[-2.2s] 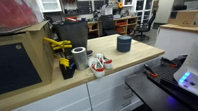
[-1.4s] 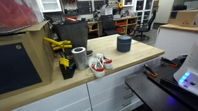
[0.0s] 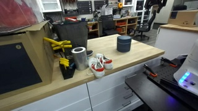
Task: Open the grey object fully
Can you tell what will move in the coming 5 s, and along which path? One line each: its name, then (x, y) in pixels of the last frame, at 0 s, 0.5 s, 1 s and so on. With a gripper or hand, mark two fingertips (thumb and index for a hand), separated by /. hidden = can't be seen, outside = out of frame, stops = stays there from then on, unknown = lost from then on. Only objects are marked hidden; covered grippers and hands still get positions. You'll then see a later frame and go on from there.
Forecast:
human hand: outside outside (195, 36)/(193, 42) (194, 37)/(191, 42) (192, 37)/(189, 43) (193, 38)/(190, 43) (193, 39)/(189, 43) (192, 41)/(189, 45) (191, 44)/(189, 47) outside outside
gripper: (157, 13)/(146, 14) (150, 22)/(140, 23) (145, 27)/(135, 28) (139, 30)/(129, 32) (130, 35)/(126, 35) (126, 34)/(126, 34) (128, 36)/(128, 36) (127, 37)/(127, 37) stops

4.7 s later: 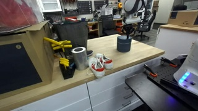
gripper: (128, 38)/(127, 38) (129, 36)/(126, 36) (131, 26)/(123, 25) (133, 19)/(123, 18) (133, 19)/(124, 18) (138, 19)/(129, 20) (147, 13)/(137, 15) (151, 7)/(140, 10) (151, 2)/(141, 5) (152, 1)/(141, 3) (150, 6)/(139, 9)

